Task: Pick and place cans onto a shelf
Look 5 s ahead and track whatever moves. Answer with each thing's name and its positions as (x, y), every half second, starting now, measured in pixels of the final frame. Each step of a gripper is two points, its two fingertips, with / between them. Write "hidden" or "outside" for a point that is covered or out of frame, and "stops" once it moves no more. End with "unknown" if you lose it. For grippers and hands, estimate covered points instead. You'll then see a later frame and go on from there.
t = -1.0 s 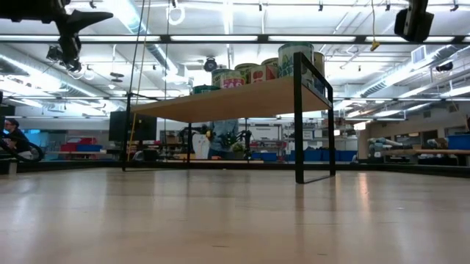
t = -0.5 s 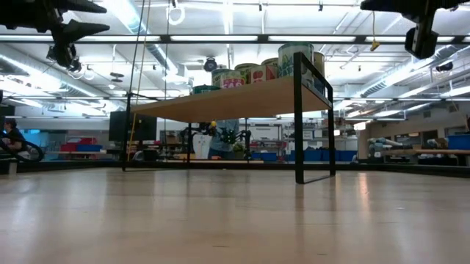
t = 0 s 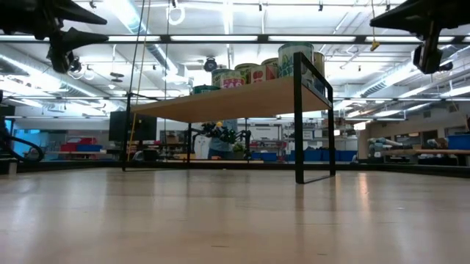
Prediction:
robot's left gripper: (109, 38)/(107, 23) (119, 52)/(117, 36) (121, 60)/(120, 53) (120, 61)/(120, 60) (121, 64)/(121, 63) (124, 67)/(124, 67) (127, 73)/(127, 72) (127, 64)/(127, 64) stops
robot's right gripper: (371, 19)/(371, 20) (377, 38)/(377, 38) (381, 50)/(381, 50) (384, 65)/(384, 66) (384, 69)/(384, 69) (383, 75)/(383, 75) stops

